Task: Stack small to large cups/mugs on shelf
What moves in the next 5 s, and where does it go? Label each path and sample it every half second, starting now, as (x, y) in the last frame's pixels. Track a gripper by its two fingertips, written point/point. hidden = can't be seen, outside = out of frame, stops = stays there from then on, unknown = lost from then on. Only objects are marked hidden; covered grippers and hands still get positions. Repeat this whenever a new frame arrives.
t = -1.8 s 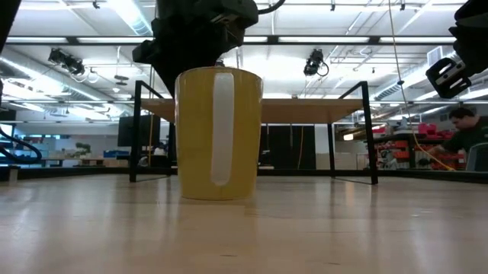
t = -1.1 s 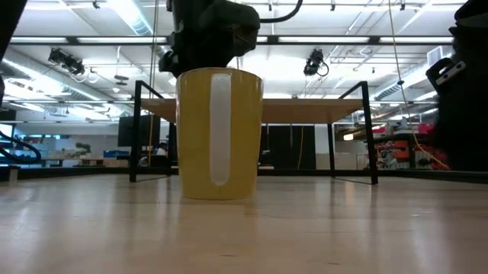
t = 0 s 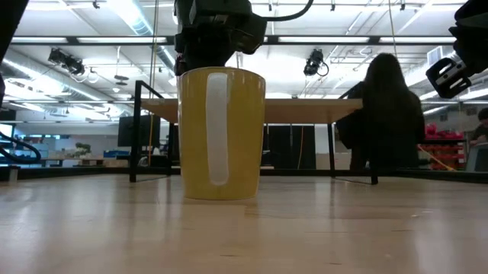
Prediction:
yellow mug with white handle: (221, 133) (226, 131) (278, 12) (273, 15) (256, 37) (251, 52) (248, 67) (247, 71) (247, 73) (249, 73) (252, 74)
robot's left gripper: (212, 114)/(214, 113) (219, 106)/(220, 106) (255, 1)/outside (249, 8)/(250, 7) (243, 33)/(244, 32) (239, 46)/(240, 45) (238, 59)/(239, 59) (238, 63)/(238, 63) (239, 64)/(239, 64) (240, 64)/(242, 62) (244, 63)/(246, 61)

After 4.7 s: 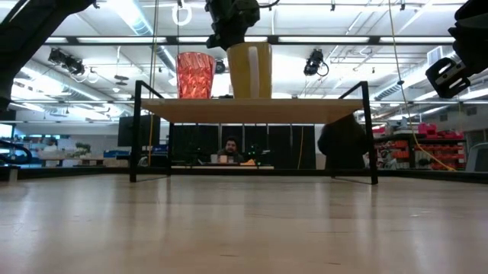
robot's left gripper: (242, 63)/(243, 62) (244, 63)/(247, 61) (248, 62)/(251, 60) (241, 27)/(245, 24) (216, 7)/(218, 6) (182, 67)/(183, 68) (220, 87)/(221, 87) (304, 52)/(304, 52) (301, 24)/(301, 24) (288, 56)/(288, 56) (295, 71)/(295, 71)
robot's right gripper: (457, 29)/(452, 33) (457, 29)/(452, 33) (457, 29)/(452, 33) (457, 29)/(452, 33) (456, 28)/(452, 33) (447, 32)/(443, 36) stops

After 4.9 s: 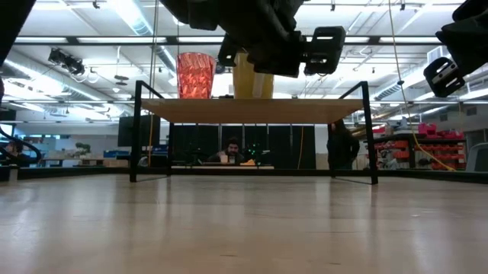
robot's left gripper: (296, 72)/(296, 72) (283, 66)/(283, 66) (277, 67)/(277, 67) (271, 66)/(271, 66) (267, 66)/(267, 66) (276, 73)/(276, 73) (268, 71)/(268, 71) (266, 70)/(267, 70) (270, 38)/(276, 39) outside outside

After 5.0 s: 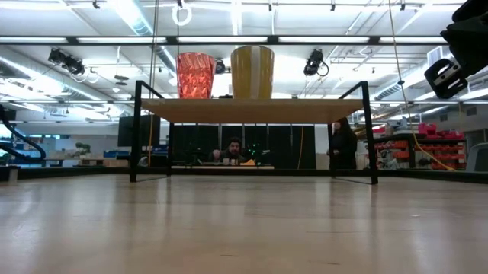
robot's left gripper: outside (127, 67)/(127, 67) (123, 136)/(124, 136) (117, 125)/(117, 124) (134, 93)/(134, 93) (137, 96)/(137, 94) stops
robot's right gripper: (448, 32)/(444, 36) (448, 32)/(444, 36) (448, 31)/(444, 36) (444, 23)/(440, 28) (439, 19)/(436, 24) outside outside outside outside outside outside

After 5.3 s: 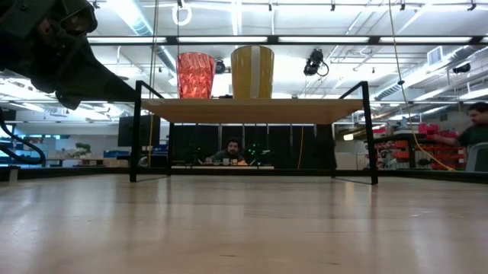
tall purple faceted cup: hidden hidden (405, 14) (336, 8) (313, 23) (300, 56) (320, 62) (323, 66) (317, 62) (314, 62) (312, 63)
robot's right gripper: outside outside outside outside (337, 11)/(337, 11) (318, 41)/(318, 41) (334, 47)/(334, 47) (335, 52)/(336, 52) (335, 50)/(335, 50) (333, 50)/(333, 50) (326, 50)/(326, 50)

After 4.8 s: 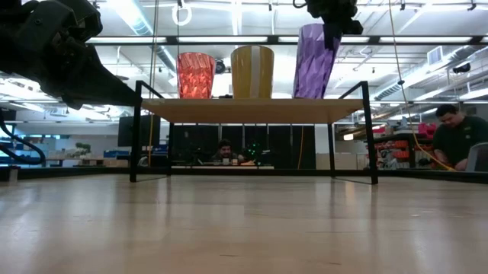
robot's right gripper: (328, 49)/(328, 49) (322, 53)/(323, 55) (321, 44)/(322, 45) (319, 46)/(320, 47) (316, 46)/(317, 48) (315, 46)/(316, 47) (321, 17)/(322, 19) outside outside outside outside

